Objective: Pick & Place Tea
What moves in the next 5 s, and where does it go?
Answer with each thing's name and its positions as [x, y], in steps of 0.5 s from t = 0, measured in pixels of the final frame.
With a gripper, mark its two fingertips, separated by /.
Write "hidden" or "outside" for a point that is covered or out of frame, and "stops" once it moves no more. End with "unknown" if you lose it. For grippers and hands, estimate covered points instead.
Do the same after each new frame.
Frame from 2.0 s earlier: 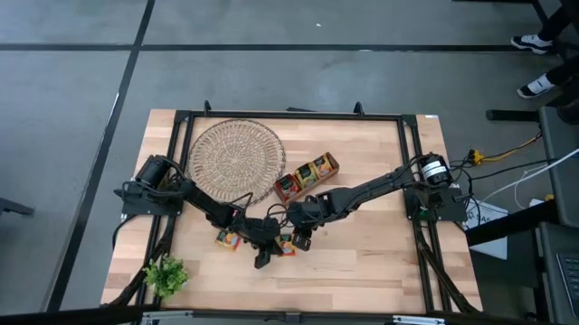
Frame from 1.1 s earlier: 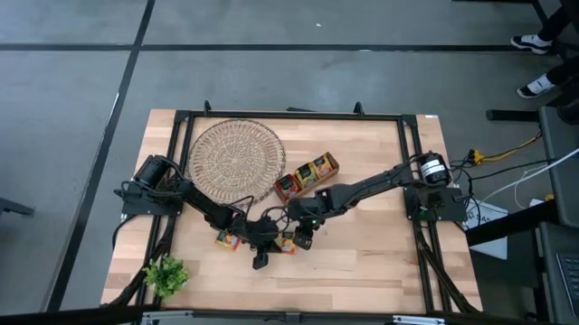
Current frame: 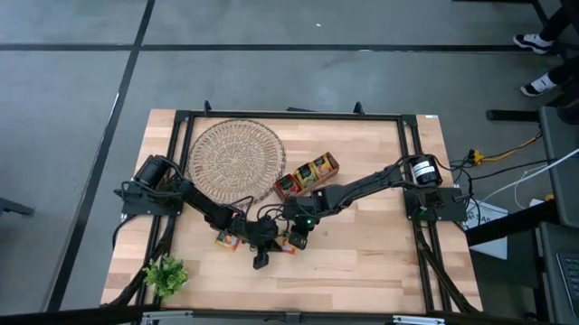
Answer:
orange tea bag: [287, 243] [293, 239] [302, 223] hidden [321, 165] stops
orange tea bag: [228, 238] [228, 238] [228, 238] [228, 238] [228, 238] [228, 238] [228, 238] [228, 238] [228, 238] [241, 248] [273, 248]
robot's left gripper: [278, 248]/[278, 248] [279, 250]/[279, 250] [275, 248]/[275, 249] [275, 247]/[275, 247] [278, 240]/[278, 241] [278, 239]/[278, 240] [278, 240]/[278, 240] [274, 247]/[274, 247] [244, 241]/[244, 241] [237, 250]/[237, 250] [272, 250]/[272, 250]
robot's right gripper: [292, 238]/[293, 236] [296, 234]/[296, 234] [303, 219]/[303, 219] [315, 175]/[315, 175] [325, 161]/[325, 161] [324, 159]/[324, 158] [323, 159]/[325, 155] [315, 205]/[315, 200] [307, 244]/[307, 239] [307, 243]/[307, 238] [299, 246]/[299, 241]

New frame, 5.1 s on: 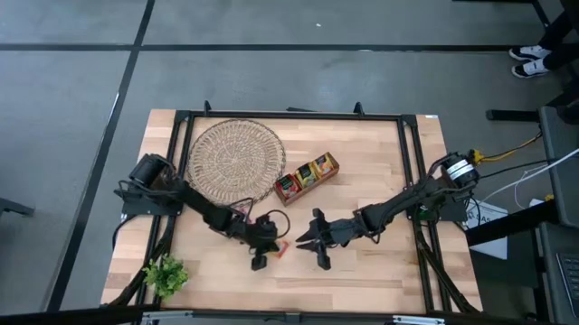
orange tea bag: [278, 247] [280, 245] [281, 242] [275, 240] [274, 239] [273, 239] [273, 239] [273, 240] [271, 244] [273, 235] hidden
robot's left gripper: [276, 249]/[276, 250] [281, 245]/[281, 245] [279, 243]/[279, 244] [275, 236]/[275, 237] [257, 228]/[258, 231] [259, 232]/[265, 239] [260, 235]/[265, 239] [267, 240]/[268, 241] [263, 243]/[263, 243] [267, 234]/[267, 234] [269, 227]/[269, 227]
robot's right gripper: [297, 247]/[297, 242] [292, 247]/[292, 243] [291, 242]/[291, 242] [286, 240]/[286, 240] [287, 241]/[287, 241] [287, 242]/[287, 241] [286, 241]/[286, 240] [286, 240]/[286, 240] [280, 243]/[280, 241] [275, 235]/[275, 227] [275, 228]/[275, 219]

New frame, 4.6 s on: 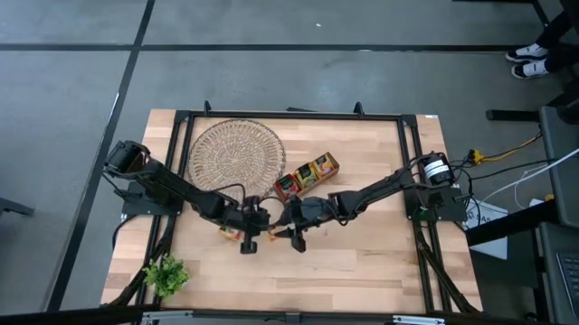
orange tea bag: [274, 233] hidden hidden hidden [304, 204] [324, 168] stops
robot's left gripper: [267, 230]/[267, 231] [269, 225]/[269, 225] [268, 224]/[268, 224] [270, 222]/[269, 223] [269, 219]/[269, 226] [270, 218]/[270, 226] [270, 217]/[270, 225] [272, 216]/[272, 224] [272, 216]/[272, 224] [250, 213]/[251, 219] [247, 219]/[247, 219]
robot's right gripper: [274, 234]/[275, 225] [275, 227]/[276, 218] [275, 226]/[275, 219] [275, 223]/[275, 223] [297, 206]/[297, 206] [321, 165]/[321, 165] [323, 161]/[323, 160] [325, 156]/[326, 154] [324, 156]/[327, 150] [316, 190]/[317, 184] [316, 208]/[317, 202]

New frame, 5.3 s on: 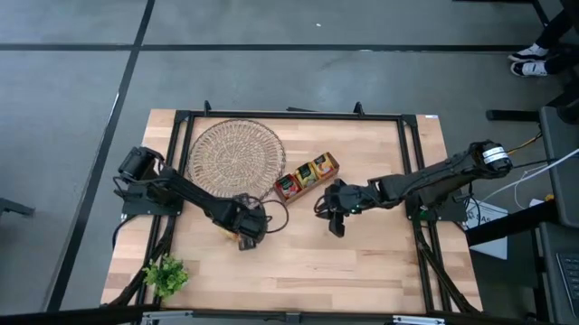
robot's left gripper: [249, 223]/[249, 223] [284, 242]/[284, 242] [298, 241]/[298, 241] [281, 229]/[281, 231] [278, 229]/[281, 237] [281, 227]/[284, 237] [282, 229]/[284, 238] [280, 234]/[282, 239] [281, 238]/[281, 238] [272, 228]/[272, 228] [273, 230]/[273, 230]
robot's right gripper: [316, 215]/[318, 209] [319, 230]/[320, 223] [307, 236]/[308, 230] [301, 239]/[301, 239] [300, 240]/[300, 240] [300, 240]/[300, 240] [299, 239]/[299, 239] [297, 236]/[297, 236] [294, 236]/[294, 235] [294, 239]/[294, 236] [285, 232]/[286, 226]

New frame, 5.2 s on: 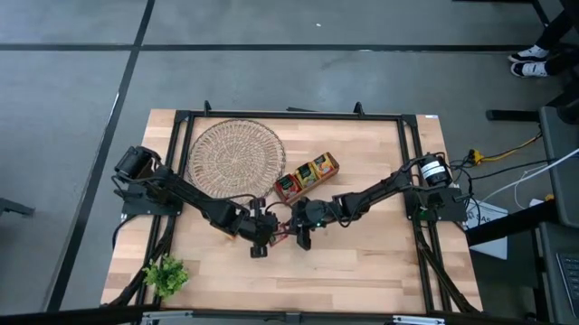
red tea bag: [278, 234] [280, 234] [283, 233] [287, 229] [292, 213] [294, 206] [293, 204] [292, 202] [292, 200] [292, 198] [291, 196]
robot's left gripper: [274, 229]/[274, 229] [274, 231]/[274, 231] [275, 228]/[275, 228] [268, 214]/[269, 219] [276, 208]/[277, 215] [284, 196]/[283, 202] [285, 197]/[284, 203] [285, 200]/[284, 206] [284, 202]/[283, 208] [285, 199]/[285, 201] [287, 199]/[287, 199]
robot's right gripper: [284, 232]/[285, 226] [284, 232]/[285, 226] [284, 233]/[284, 232] [295, 229]/[295, 229] [305, 209]/[305, 208] [299, 201]/[299, 201] [299, 196]/[299, 196] stops

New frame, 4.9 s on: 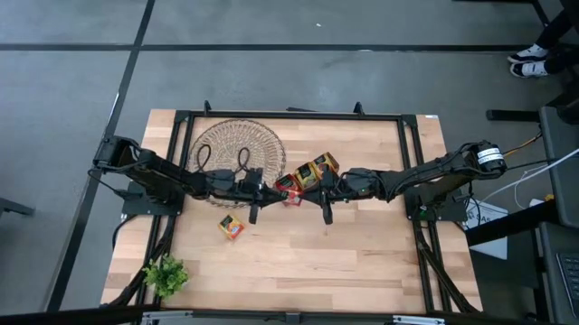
red tea bag: [291, 197] [289, 190] [287, 185] [290, 185] [290, 186] [290, 186] stops
robot's left gripper: [285, 198]/[285, 198] [286, 200]/[286, 200] [285, 186]/[285, 187] [287, 188]/[287, 188] [288, 190]/[288, 190] [283, 186]/[284, 191] [283, 184]/[284, 187] [281, 182]/[281, 182] [280, 182]/[280, 182] [279, 185]/[279, 186] [279, 187]/[279, 187]
robot's right gripper: [298, 195]/[298, 194] [313, 196]/[315, 190] [326, 193]/[328, 188] [327, 192]/[330, 186] [330, 193]/[332, 188] [332, 197]/[334, 192] [328, 196]/[330, 191] stops

